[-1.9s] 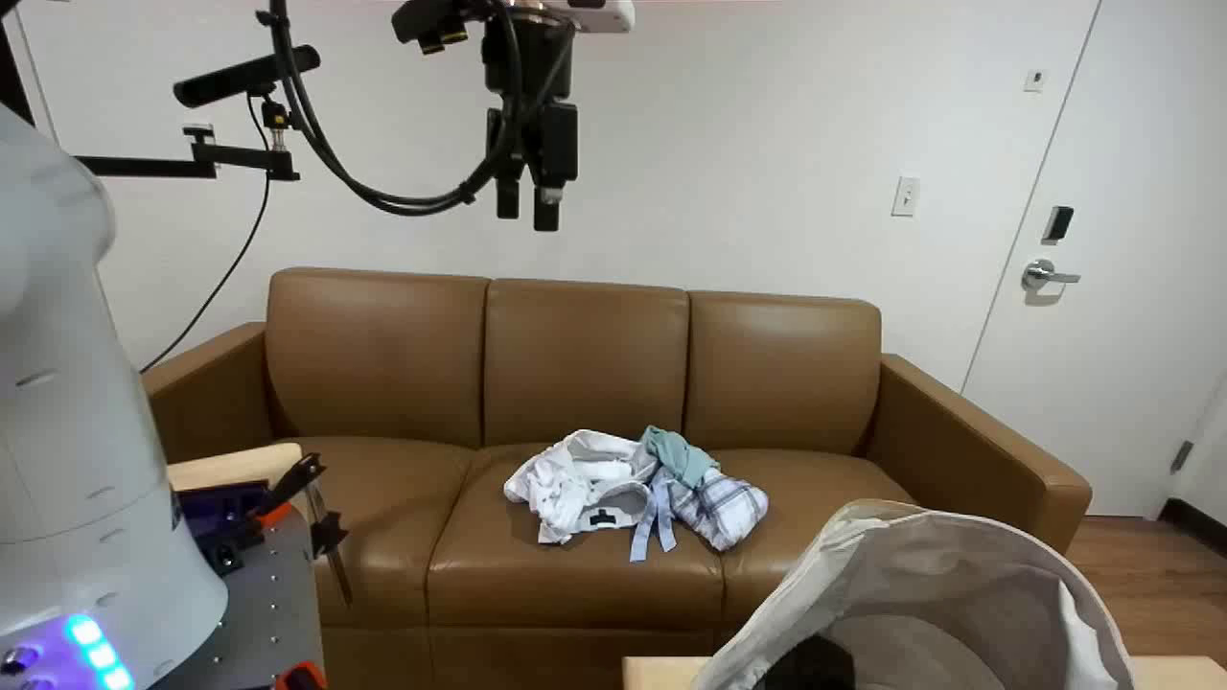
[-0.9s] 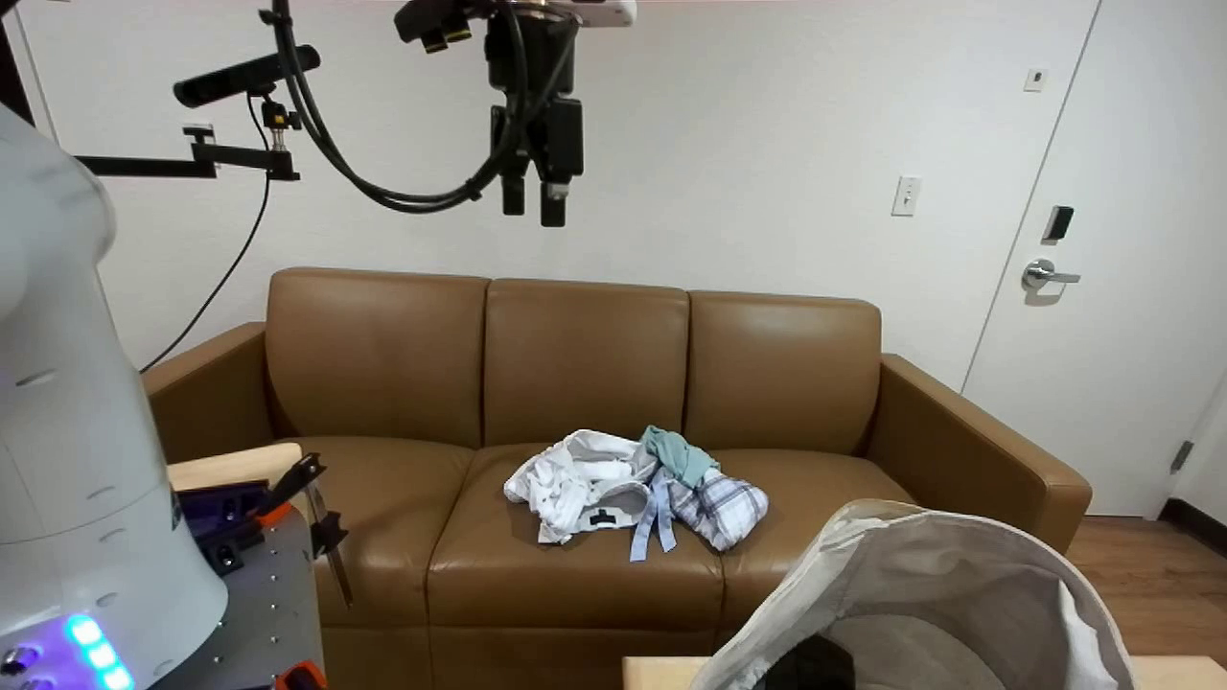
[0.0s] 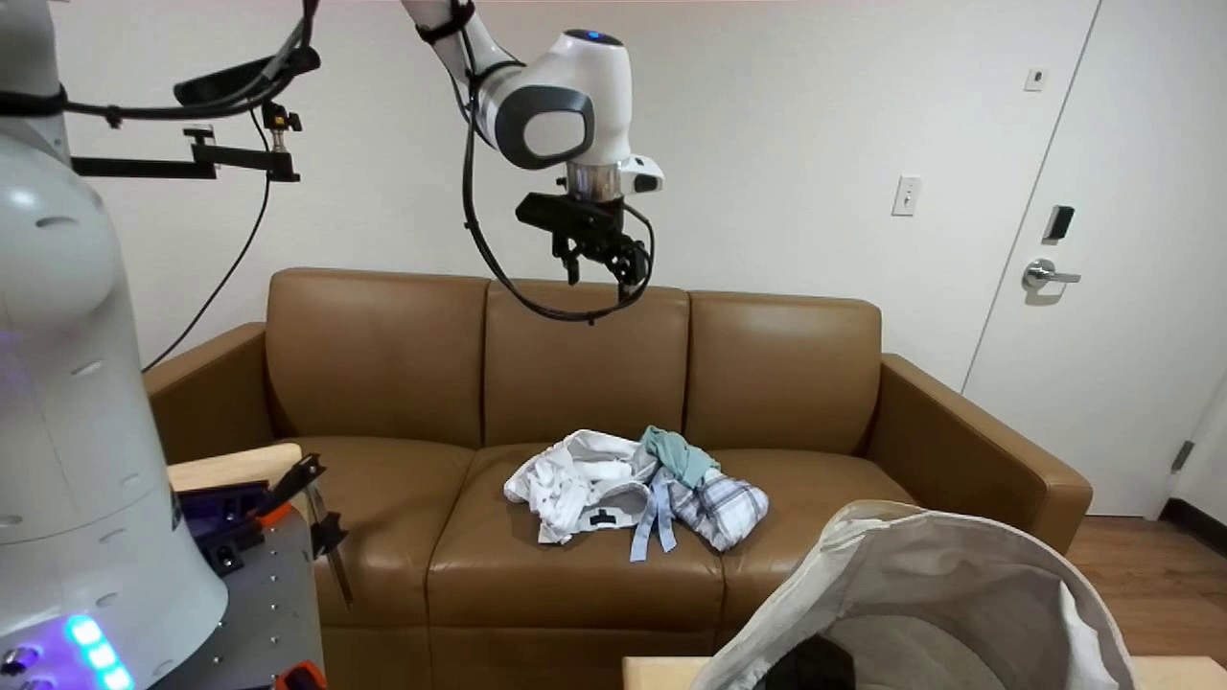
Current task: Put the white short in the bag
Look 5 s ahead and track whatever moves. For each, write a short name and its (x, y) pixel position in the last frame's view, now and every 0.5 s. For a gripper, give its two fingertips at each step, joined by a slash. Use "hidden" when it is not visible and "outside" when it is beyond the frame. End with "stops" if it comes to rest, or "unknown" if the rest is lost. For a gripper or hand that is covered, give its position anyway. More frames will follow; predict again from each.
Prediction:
gripper: (621, 300)/(576, 283) (619, 306)/(574, 288) (623, 345)/(579, 322) (622, 381)/(581, 356) (635, 401)/(591, 390) (655, 441)/(614, 446) (664, 448)/(625, 458) (672, 443)/(638, 461) (678, 430)/(653, 457) (681, 421)/(658, 449) (671, 403)/(650, 434)

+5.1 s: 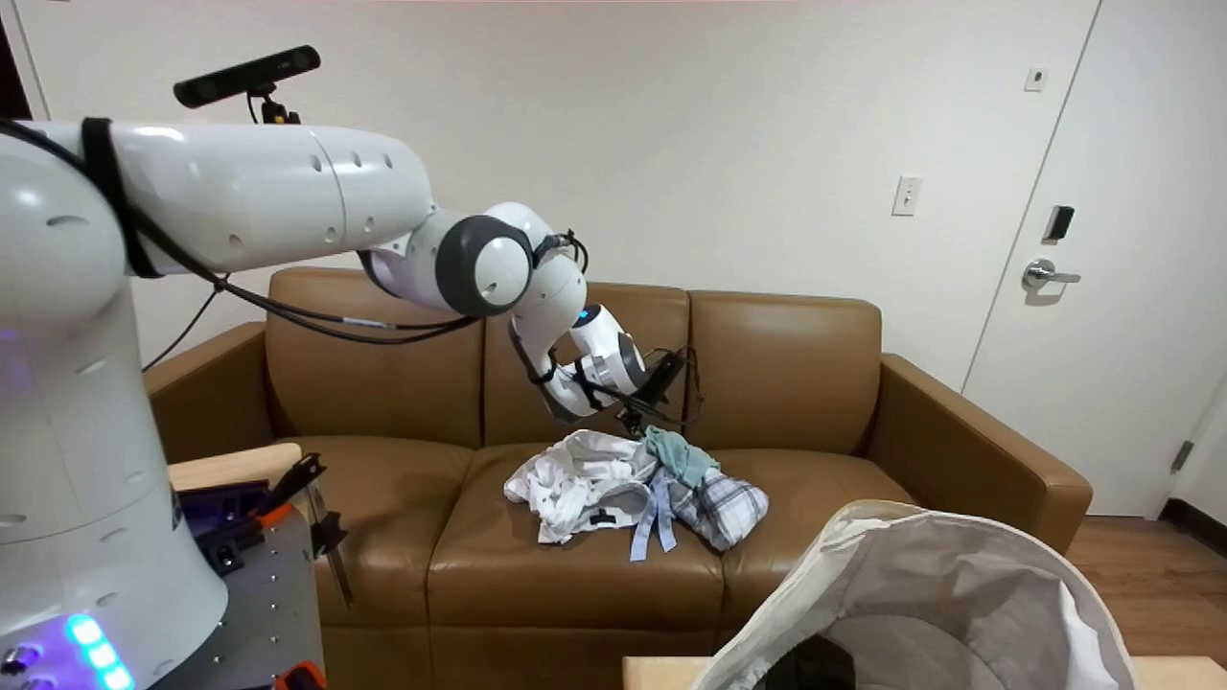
white shorts: (581, 483) (581, 483) (581, 483) (580, 484) (579, 486) (576, 490) (572, 492) (585, 486) (611, 466) (643, 439) (694, 394)
green garment: (679, 456) (679, 456) (679, 456) (679, 456) (679, 456) (677, 456) (675, 456) (682, 456) (692, 456) (702, 455) (704, 456)
gripper: (664, 404)/(643, 434) (630, 421)/(607, 446) (595, 452)/(572, 470) (571, 459)/(546, 473) (586, 463)/(559, 481) (568, 475)/(539, 485) (558, 481)/(544, 485) (563, 477)/(558, 479) (636, 433)/(631, 436) (690, 377)/(685, 380) (698, 374)/(693, 378)

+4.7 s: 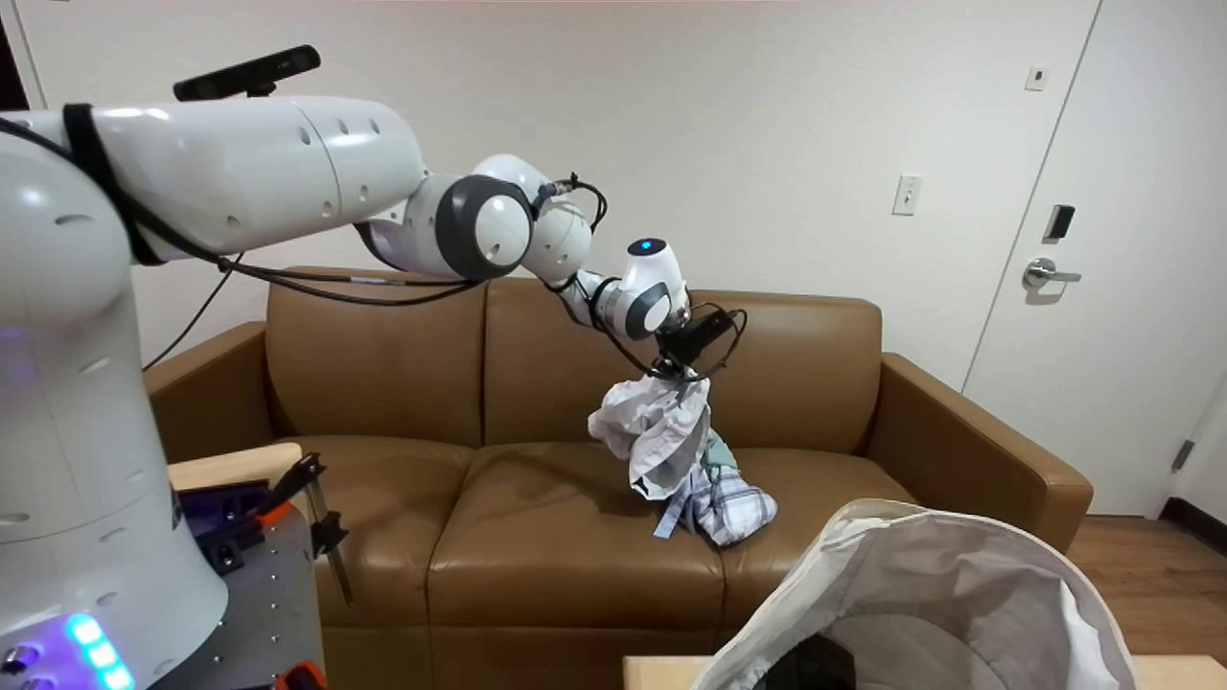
white shorts: (654, 429) (714, 376) (774, 323) (760, 309) (733, 302) (707, 294) (698, 295) (691, 297) (757, 303) (774, 310) (852, 363)
gripper: (689, 376)/(684, 380) (721, 352)/(716, 356) (780, 252)/(775, 257) (791, 226)/(786, 233) (761, 224)/(755, 228) (728, 213)/(720, 215) (715, 211)/(708, 213) (718, 203)/(709, 204) (776, 165)/(763, 166) (800, 155)/(784, 157) (886, 175)/(868, 176)

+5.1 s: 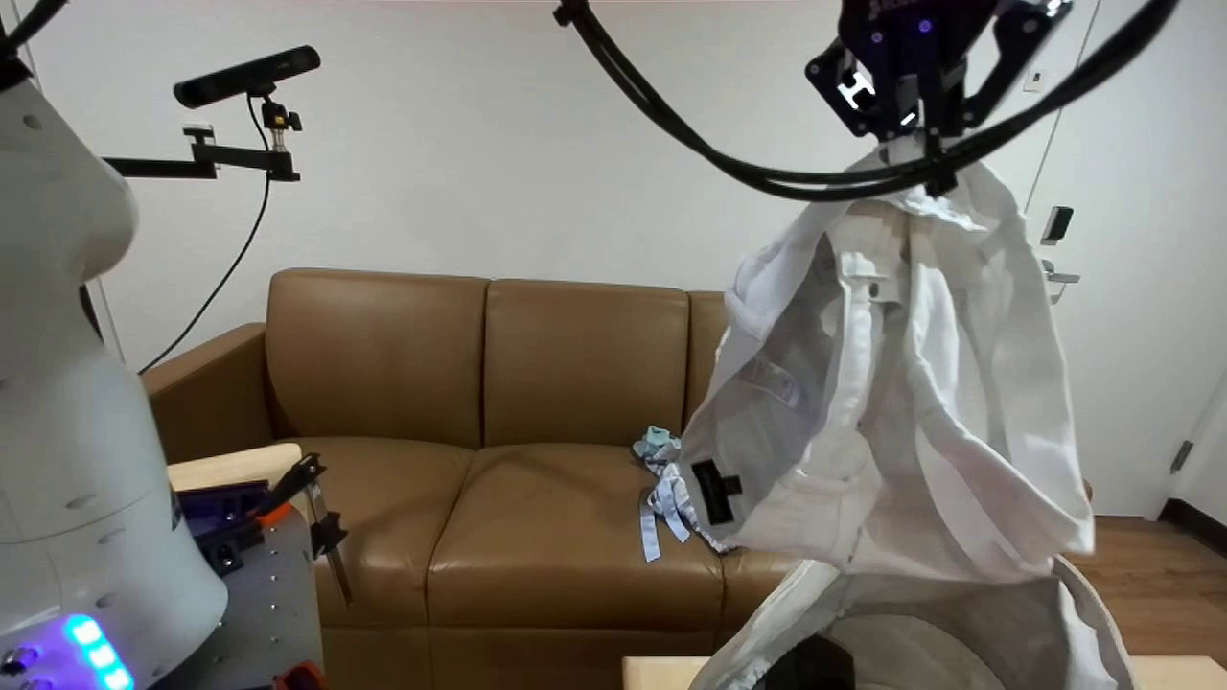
white shorts: (895, 383) (994, 538) (965, 570) (926, 593) (888, 618) (859, 647) (860, 667) (865, 665) (870, 664) (876, 653) (880, 639)
gripper: (936, 192)/(915, 191) (1066, 340)/(1039, 334) (1005, 436)/(983, 425) (948, 509)/(932, 493) (885, 579)/(873, 560) (852, 625)/(842, 604) outside outside outside (829, 589)/(782, 482) (646, 433)/(620, 369)

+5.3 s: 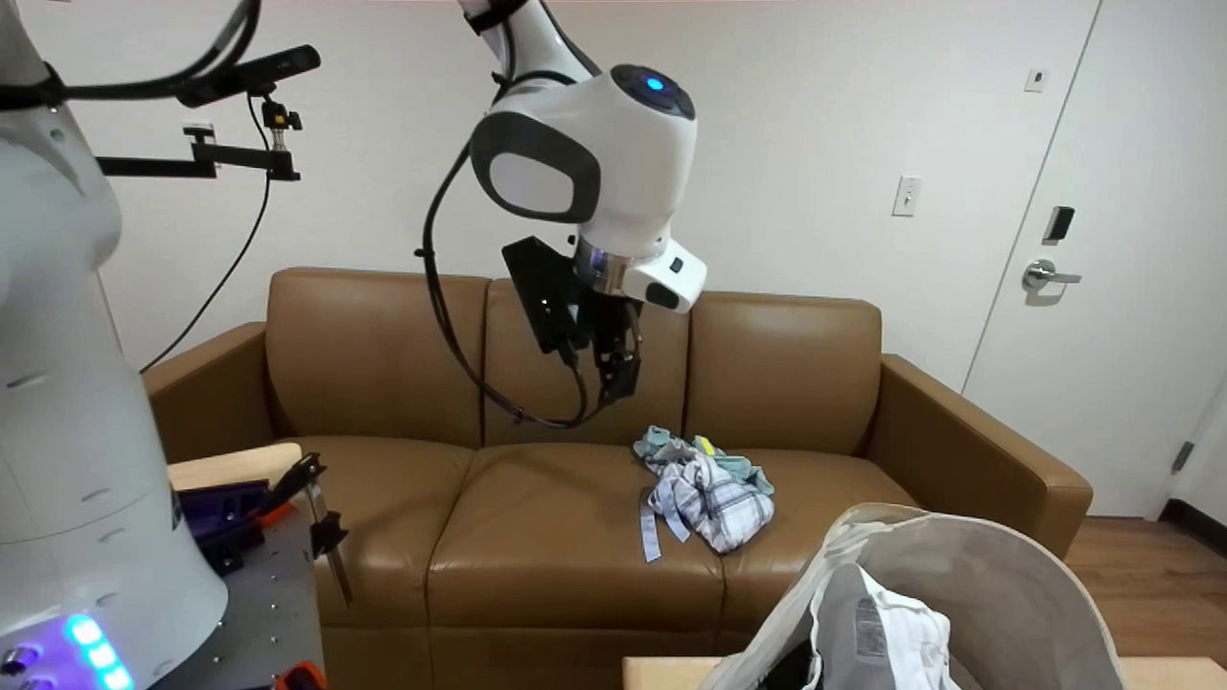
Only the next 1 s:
gripper: (603, 402)/(580, 351) (621, 416)/(597, 374) (601, 448)/(580, 413)

